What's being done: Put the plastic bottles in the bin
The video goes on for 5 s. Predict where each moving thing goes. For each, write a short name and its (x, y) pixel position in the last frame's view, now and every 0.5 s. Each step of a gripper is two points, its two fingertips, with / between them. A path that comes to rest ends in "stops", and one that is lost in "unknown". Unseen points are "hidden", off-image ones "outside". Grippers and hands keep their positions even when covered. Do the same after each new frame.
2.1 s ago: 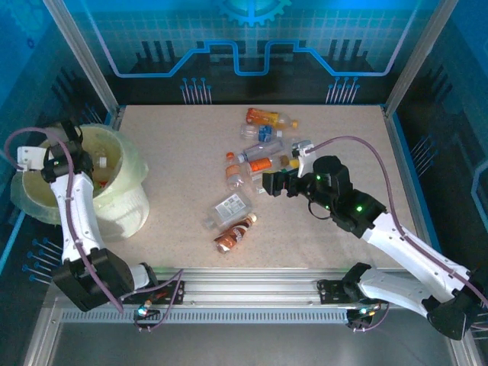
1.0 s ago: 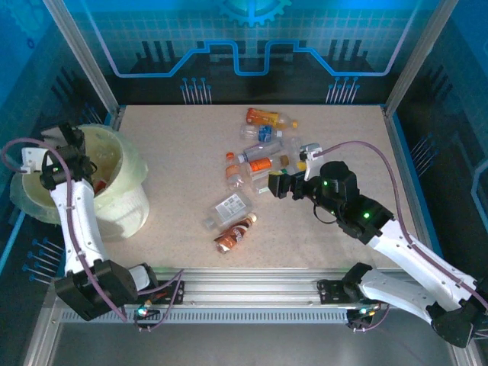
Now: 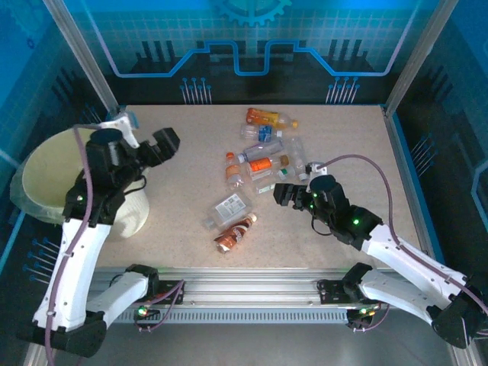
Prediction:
wide clear bottle with white label: (230, 210) (229, 209) (227, 208) (224, 206) (222, 204) (220, 202) (218, 201) (211, 187) (203, 164) (174, 112) (88, 93)
robot's left gripper: (147, 144)/(173, 133) (207, 194)/(234, 202) (218, 196)/(240, 211) (214, 193)/(236, 204) (207, 196)/(230, 204) (209, 201)/(231, 212) (210, 197)/(228, 207) (201, 183)/(220, 189) (190, 162)/(211, 163) (159, 114)/(184, 114) (72, 102)/(103, 90)
robot's right gripper: (279, 185)/(304, 186) (287, 191)/(311, 197) (290, 191)/(314, 198) (293, 191)/(318, 197) (291, 192)/(316, 198) (291, 192)/(316, 199) (284, 194)/(309, 197) (271, 192)/(295, 191) (271, 191)/(296, 190) (272, 188)/(297, 187) (270, 186)/(295, 185)

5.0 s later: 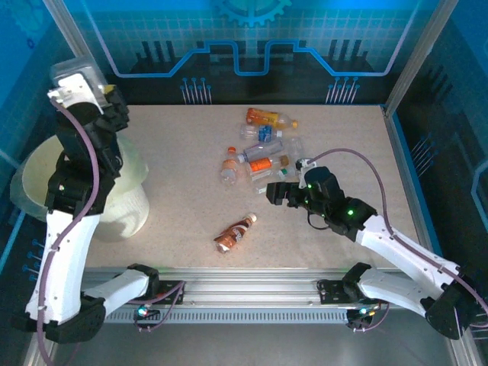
wide clear bottle with white label: (88, 93) (68, 136) hidden hidden hidden hidden hidden hidden hidden hidden hidden
brown coffee bottle: (235, 234) (235, 234) (235, 234) (235, 234) (235, 234) (235, 234) (235, 234) (235, 234) (236, 230) (234, 216) (227, 199)
robot's left gripper: (73, 102)/(105, 90) (43, 153)/(64, 132) (50, 188)/(72, 158) (59, 181)/(81, 151) (107, 156)/(131, 134) (193, 187)/(221, 185) (225, 224)/(250, 236) (227, 235)/(243, 245) (226, 232)/(241, 237) (228, 219)/(242, 222) (224, 203)/(238, 203)
robot's right gripper: (270, 186)/(295, 185) (268, 185)/(293, 183) (267, 186)/(291, 184) (267, 186)/(291, 184) (270, 185)/(295, 185) (283, 185)/(309, 190) (287, 186)/(314, 192) (284, 190)/(310, 193) (279, 191)/(305, 191) (270, 195)/(294, 191) (263, 191)/(286, 188)

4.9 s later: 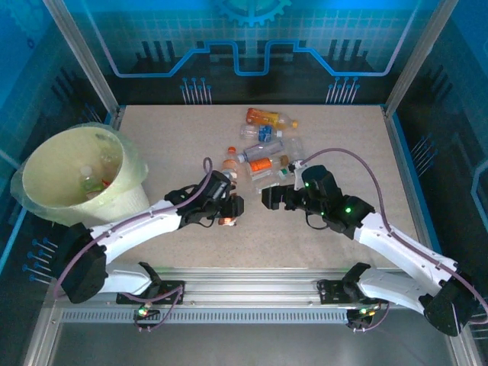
brown coffee bottle: (229, 202) (218, 185) (204, 149) (165, 125) (117, 117) (81, 137) (79, 169) (87, 184) (89, 184) hidden (87, 184)
robot's left gripper: (226, 206)/(240, 206) (216, 189)/(230, 187) (207, 150)/(222, 149) (171, 125)/(188, 125) (115, 120)/(134, 114) (80, 143)/(96, 131) (80, 160)/(94, 141) (84, 163)/(102, 138) (100, 157)/(121, 135) (137, 143)/(159, 129) (157, 147)/(176, 134)
robot's right gripper: (264, 192)/(288, 189) (257, 189)/(280, 185) (254, 180)/(276, 176) (255, 179)/(277, 175) (256, 180)/(278, 176) (256, 180)/(279, 177) (256, 179)/(279, 175) (257, 178)/(280, 175) (269, 173)/(294, 174) (293, 167)/(316, 172) (289, 156)/(307, 158)

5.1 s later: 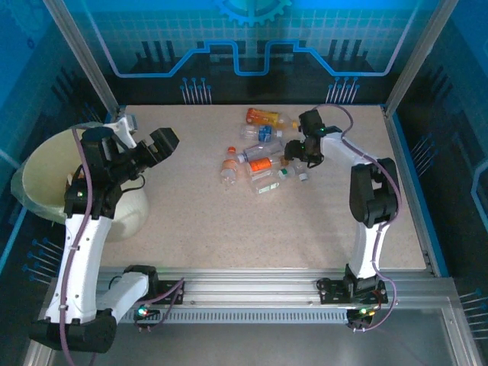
slim clear bottle with white cap: (298, 157) (301, 157) (307, 165) (309, 180) (297, 188) (278, 184) (266, 180) (239, 170) (206, 158) (168, 143) (112, 122)
robot's left gripper: (157, 148)/(176, 135) (158, 149)/(177, 136) (169, 149)/(187, 138) (201, 155)/(219, 148) (230, 165)/(249, 161) (257, 167)/(273, 169) (261, 165)/(273, 168) (251, 160)/(265, 161) (213, 151)/(229, 151) (157, 125)/(177, 125) (89, 106)/(114, 99)
robot's right gripper: (290, 156)/(307, 158) (295, 160)/(311, 163) (301, 166)/(314, 168) (306, 183)/(320, 185) (289, 191)/(300, 190) (265, 188)/(273, 184) (257, 187)/(264, 183) (254, 189)/(270, 178) (263, 182)/(283, 173) (269, 177)/(291, 170) (274, 178)/(297, 172)

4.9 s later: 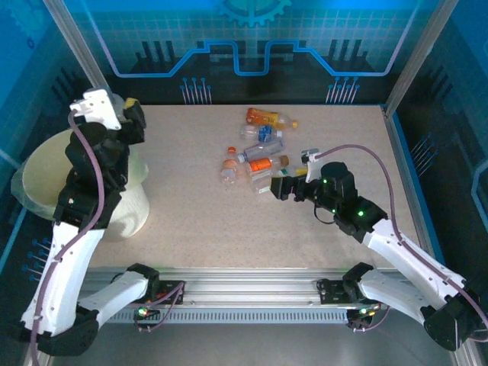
slim clear bottle with white cap: (122, 119) (72, 133) (90, 155) (101, 172) (106, 168) (108, 163) stops
robot's left gripper: (104, 106)/(129, 101) (49, 127)/(67, 112) (73, 143)/(87, 126) (78, 150)/(97, 127) (83, 141)/(106, 118) (138, 129)/(168, 117) (199, 149)/(227, 145) (218, 166)/(242, 165) (222, 169)/(240, 168) (228, 169)/(238, 168) (221, 170)/(232, 169)
robot's right gripper: (273, 178)/(296, 172) (279, 177)/(303, 172) (280, 176)/(304, 171) (282, 178)/(307, 174) (291, 175)/(316, 175) (298, 175)/(322, 179) (296, 179)/(319, 182) (283, 180)/(305, 180) (284, 183)/(306, 182) (285, 184)/(306, 183) (281, 186)/(302, 183)

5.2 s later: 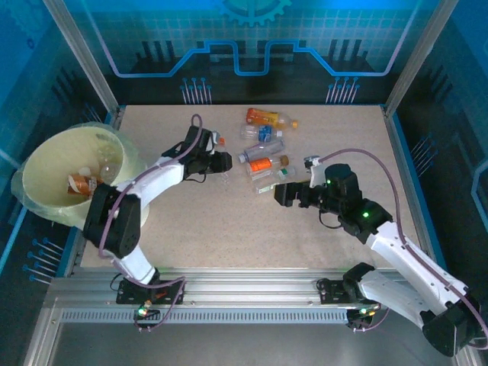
clear bottle with orange cap and label: (221, 162) (207, 148) (152, 139) (119, 133) hidden hidden hidden (64, 194) stops
robot's left gripper: (218, 165)/(229, 163) (205, 150)/(217, 149) (149, 126)/(165, 124) (78, 140)/(96, 135) (37, 168)/(54, 159) (27, 183)/(55, 165) (57, 169)/(82, 149) (113, 145)/(139, 127) (186, 144)/(212, 138) (227, 157)/(251, 156) (259, 171)/(280, 181)
robot's right gripper: (275, 187)/(296, 184) (268, 182)/(290, 177) (275, 175)/(298, 173) (278, 171)/(302, 172) (275, 169)/(300, 171) (275, 168)/(299, 170) (278, 169)/(302, 172) (284, 173)/(308, 180) (284, 176)/(309, 184) (291, 174)/(316, 184) (304, 179)/(328, 190)

